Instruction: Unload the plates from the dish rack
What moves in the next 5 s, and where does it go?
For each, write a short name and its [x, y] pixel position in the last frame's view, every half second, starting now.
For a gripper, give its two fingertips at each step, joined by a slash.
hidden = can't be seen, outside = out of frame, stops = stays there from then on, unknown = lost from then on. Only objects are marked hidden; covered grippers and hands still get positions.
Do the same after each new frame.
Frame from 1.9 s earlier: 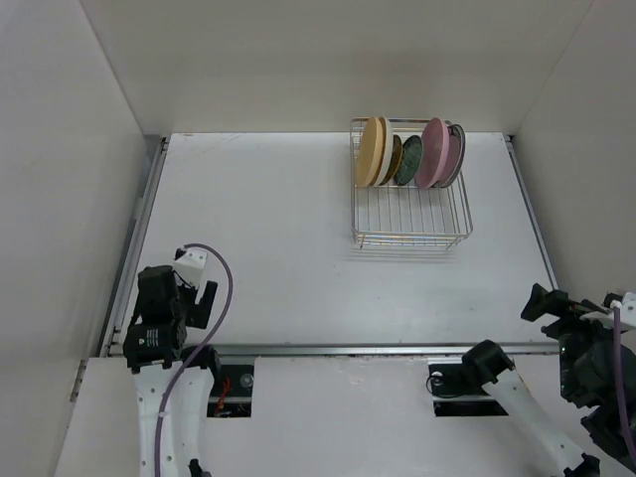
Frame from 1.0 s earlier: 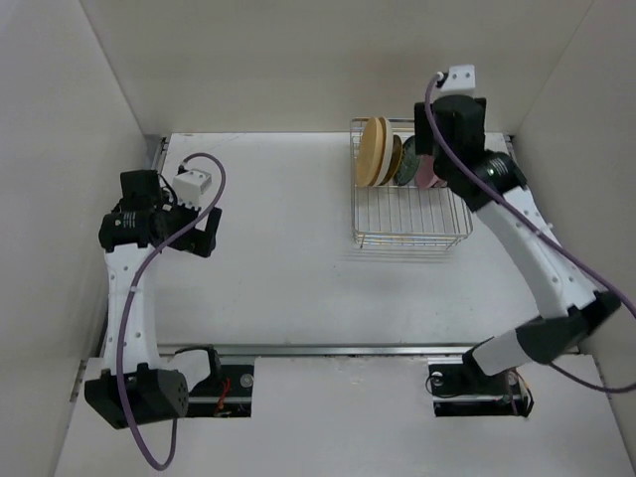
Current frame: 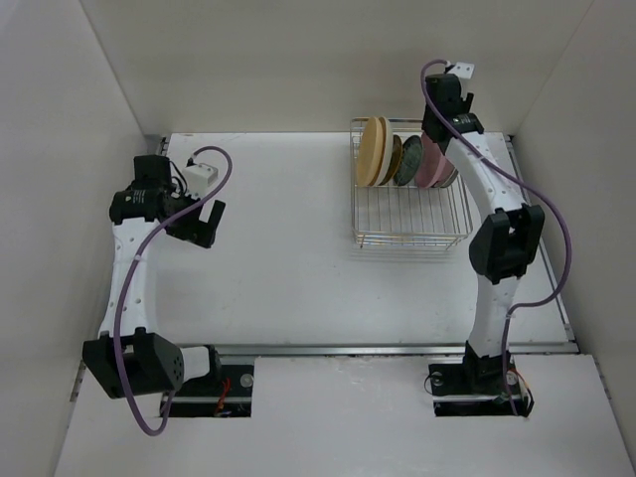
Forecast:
pink plate: [432, 153] [436, 149] hidden [344, 181] [276, 242] [273, 236] [259, 216] [253, 207] stops
robot's left gripper: [177, 225]/[214, 240] [179, 225]/[215, 239] [191, 220]/[225, 237] [216, 205]/[248, 218] [225, 216]/[250, 226] [243, 222]/[245, 223] [227, 213]/[229, 213] [225, 209]/[227, 209] [214, 203]/[235, 196] [214, 204]/[237, 197] [214, 198]/[240, 194]
robot's right gripper: [438, 122]/[456, 125] [447, 147]/[450, 148] [474, 97]/[478, 98] [366, 171]/[369, 170] [294, 226]/[296, 225] [286, 220]/[291, 218] [349, 145]/[378, 145] [462, 125]/[469, 127] [469, 131]/[476, 133] [470, 140]/[474, 142] [472, 139]/[479, 141]

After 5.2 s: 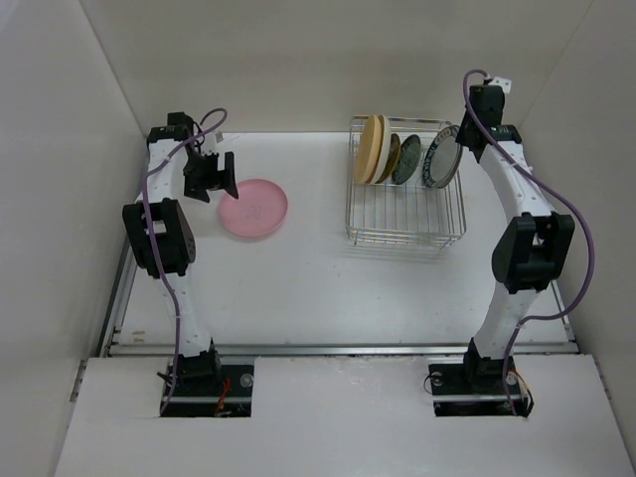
white plate with thin dark rim: [445, 156] [445, 156] [445, 156] [445, 156] [445, 156] [445, 156] [449, 156] [424, 168] [345, 202] [299, 248] [285, 282]
robot's left gripper: [211, 200]/[238, 196] [212, 203]/[239, 200] [211, 204]/[239, 200] [210, 205]/[239, 201] [210, 205]/[240, 201] [209, 208]/[239, 204] [210, 211]/[240, 207] [204, 200]/[236, 198] [149, 181]/[193, 185] [149, 208]/[193, 211] [149, 218]/[193, 222]
robot's right gripper: [468, 136]/[476, 138] [463, 138]/[471, 140] [461, 145]/[467, 146] [463, 144]/[468, 146] [466, 145]/[472, 147] [464, 145]/[469, 146] [464, 150]/[464, 150] [501, 123]/[501, 123] [418, 132]/[418, 132] [300, 250]/[300, 250] [300, 259]/[305, 255]

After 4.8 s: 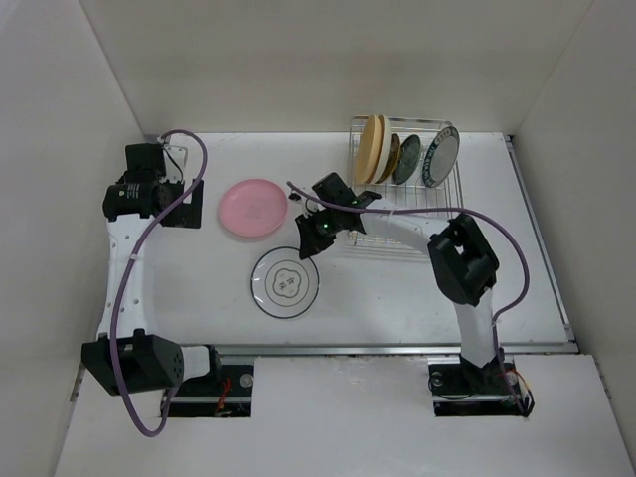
white plate with green lettered rim: [440, 157] [440, 157] [440, 157] [440, 156] [452, 144] [409, 119] [296, 253] [285, 281] [284, 290] stops
robot's left gripper: [149, 217]/[192, 221] [151, 218]/[195, 222] [160, 222]/[201, 226] [165, 224]/[204, 228] [165, 224]/[205, 228] [163, 223]/[204, 225] [156, 227]/[198, 227] [157, 230]/[199, 230] stops
robot's right gripper: [300, 258]/[301, 258] [305, 239]/[323, 229] [435, 128]/[461, 133] [445, 159]/[456, 162] [469, 145]/[469, 145] [432, 128]/[432, 128] [307, 245]/[307, 245] [302, 269]/[305, 267] [306, 273]/[313, 268] [341, 173]/[361, 168] [420, 128]/[438, 133]

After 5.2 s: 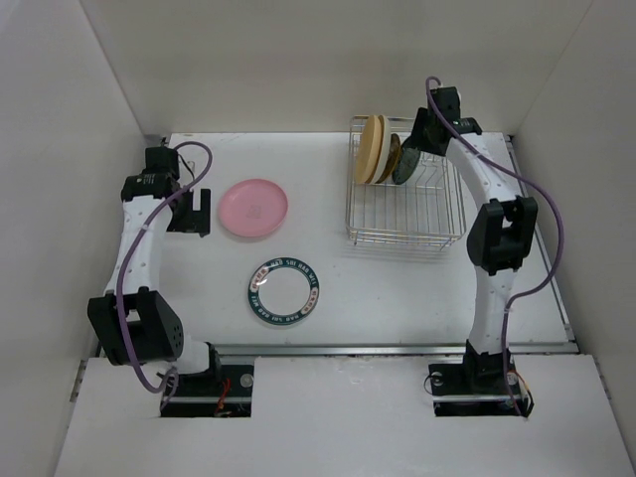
small blue-green patterned plate: [406, 159] [406, 159] [411, 156] [376, 163] [324, 179] [268, 215] [253, 229] [203, 237] [200, 259] [200, 264] [201, 267]
robot's left gripper: [161, 233]/[202, 234] [161, 233]/[202, 234] [162, 231]/[203, 232] [169, 223]/[210, 223] [205, 210]/[240, 214] [214, 222]/[246, 225] [231, 232]/[234, 232] [182, 239]/[185, 239] [180, 263]/[182, 263] [169, 269]/[187, 266] [159, 261]/[184, 256]
robot's right gripper: [414, 145]/[428, 149] [420, 150]/[422, 151] [425, 151]/[425, 151] [473, 101]/[473, 101] [361, 158]/[361, 158] [288, 199]/[288, 199] [273, 212]/[273, 212] [275, 210]/[286, 206] [396, 108]/[411, 112] [396, 137]/[409, 141] [396, 144]/[404, 147]

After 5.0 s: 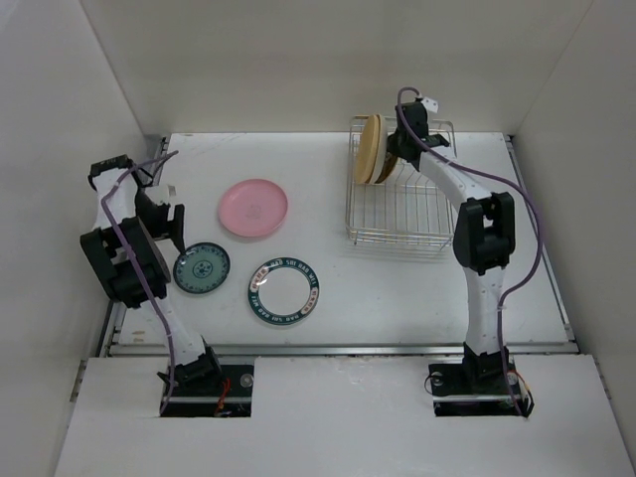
small yellow patterned plate: [389, 158] [406, 136] [407, 118] [256, 231] [236, 258] [220, 258] [202, 266] [207, 273] stops
robot's left gripper: [157, 258]/[184, 253] [158, 236]/[190, 233] [174, 221]/[208, 222] [194, 228]/[227, 232] [214, 248]/[216, 248] [188, 247]/[191, 247] [182, 265]/[185, 264] [167, 273]/[188, 267] [160, 260]/[183, 255] stops
robot's right gripper: [396, 147]/[402, 149] [411, 143]/[412, 144] [437, 97]/[439, 97] [258, 230]/[258, 229] [239, 240]/[239, 240] [242, 224]/[249, 218] [270, 206]/[279, 201] [280, 199]/[291, 194] [383, 106]/[397, 110] [387, 128]/[399, 131] [403, 126]/[416, 130]

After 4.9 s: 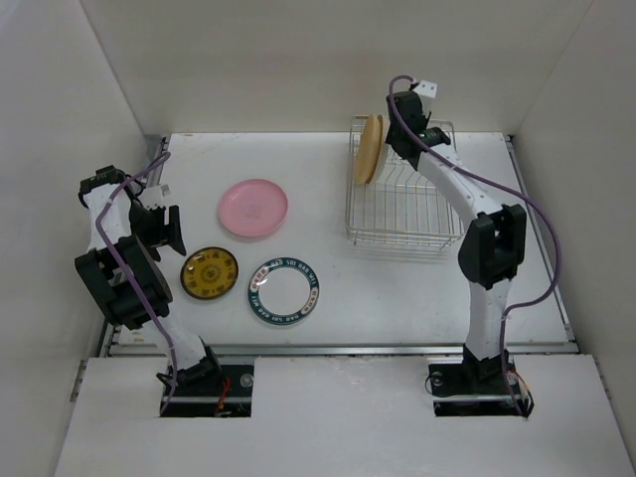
pink plate: [252, 208] [252, 208] [252, 208] [252, 208] [252, 208] [252, 208] hidden [252, 208] [245, 210] [239, 215] [237, 215]
cream plate: [379, 149] [379, 149] [379, 149] [387, 142] [381, 111] [279, 169] [253, 213] [252, 205] [245, 207] [240, 212] [237, 213]
robot's left gripper: [162, 259]/[184, 253] [163, 259]/[186, 253] [164, 260]/[186, 255] [162, 259]/[185, 254] [163, 231]/[188, 228] [211, 203]/[234, 207] [233, 212]/[235, 211] [221, 196]/[224, 195] [216, 215]/[233, 213] [207, 210]/[229, 213] [206, 195]/[230, 202]
robot's right gripper: [399, 135]/[410, 137] [387, 112]/[406, 116] [385, 138]/[395, 139] [403, 137]/[407, 138] [452, 87]/[452, 87] [298, 159]/[298, 159] [280, 188]/[281, 187] [279, 171]/[294, 165] [292, 155]/[309, 148] [348, 117]/[373, 119] [362, 133]/[387, 136]

